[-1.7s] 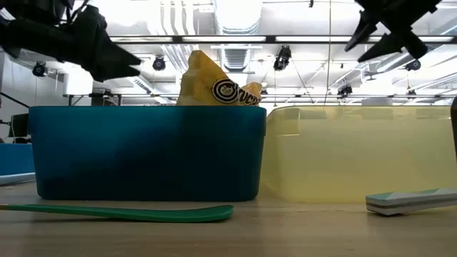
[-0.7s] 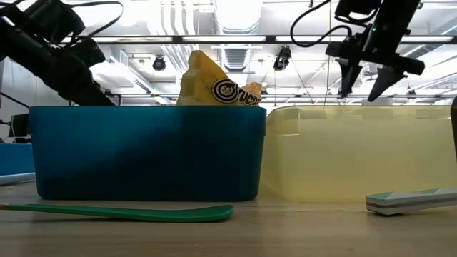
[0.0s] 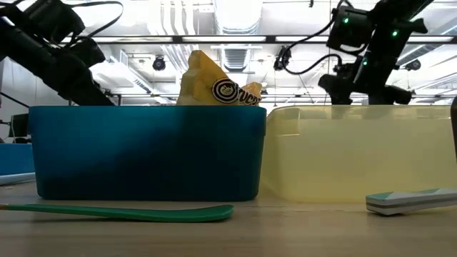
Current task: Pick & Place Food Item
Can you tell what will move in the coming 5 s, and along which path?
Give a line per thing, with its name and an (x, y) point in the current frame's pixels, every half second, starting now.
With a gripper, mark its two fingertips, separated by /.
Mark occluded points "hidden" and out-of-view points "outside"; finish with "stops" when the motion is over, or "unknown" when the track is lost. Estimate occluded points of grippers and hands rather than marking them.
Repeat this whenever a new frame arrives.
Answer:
robot's right gripper: (333, 124)/(360, 127) (331, 141)/(358, 140) (331, 152)/(358, 150) (334, 163)/(361, 158) (333, 165)/(361, 160) (335, 163)/(356, 160) (335, 163)/(356, 160) (335, 163)/(356, 160) (334, 163)/(355, 160) (334, 163)/(354, 160) (330, 157)/(351, 155)

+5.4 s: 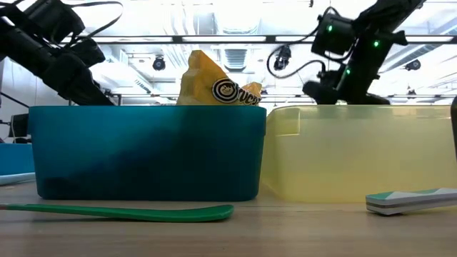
red snack packet: hidden (306, 114) (285, 101) (265, 95) (251, 104) hidden hidden hidden hidden hidden hidden
robot's right gripper: (318, 130)/(337, 133) (295, 110)/(311, 117) (272, 95)/(285, 105) (253, 93)/(262, 103) (241, 101)/(245, 102) (236, 122)/(237, 119) (241, 126)/(241, 124) (243, 126)/(243, 123) (238, 114)/(242, 113) (285, 79)/(303, 83) (343, 107)/(372, 103)

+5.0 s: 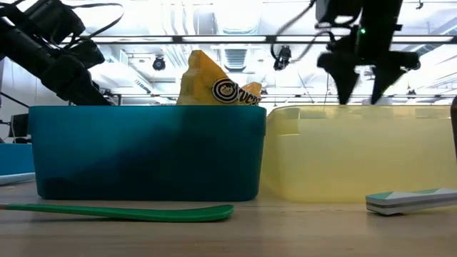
green and white knife handle: (413, 201) (423, 205) (433, 210) (438, 212) stops
robot's right gripper: (343, 107)/(372, 103) (407, 142)/(429, 126) (427, 155)/(452, 138) (426, 141)/(453, 127) (436, 151)/outside (433, 156)/outside (440, 172)/outside (441, 173)/outside (443, 172)/outside (442, 170)/(456, 162) (430, 166)/(444, 158)

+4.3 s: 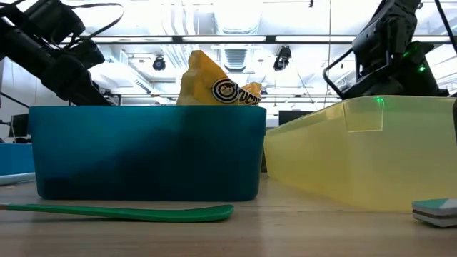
flat orange-red food packet: hidden hidden hidden hidden hidden hidden hidden hidden hidden (293, 83) (243, 76)
robot's right gripper: (445, 171)/outside (436, 169)/(451, 161) (417, 153)/(431, 145) (415, 151)/(428, 143) (415, 151)/(429, 143) (418, 150)/(427, 145) (418, 149)/(426, 145) (404, 132)/(411, 128) (352, 105)/(359, 102) (294, 74)/(299, 72) (249, 70)/(253, 69)

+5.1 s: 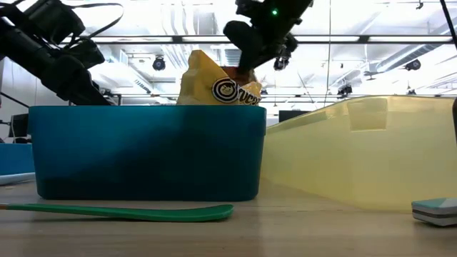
robot's right gripper: (241, 71)/(245, 70) (222, 86)/(226, 87) (226, 107)/(229, 108) (228, 111)/(231, 113) (228, 112)/(230, 113) (228, 113)/(232, 114) (223, 107)/(231, 110) (224, 102)/(231, 105) (236, 82)/(242, 86) (243, 94)/(249, 94) (262, 105)/(267, 101)

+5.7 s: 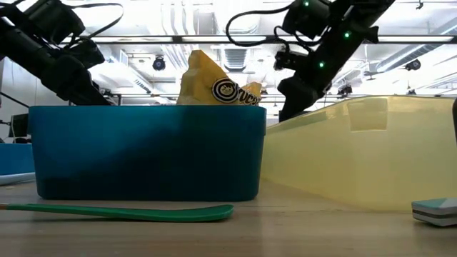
robot's right gripper: (281, 118)/(288, 114) (296, 111)/(305, 110) (299, 104)/(307, 106) (294, 65)/(296, 74) (305, 19)/(296, 37) outside/(333, 23) outside/(417, 59) outside outside outside outside

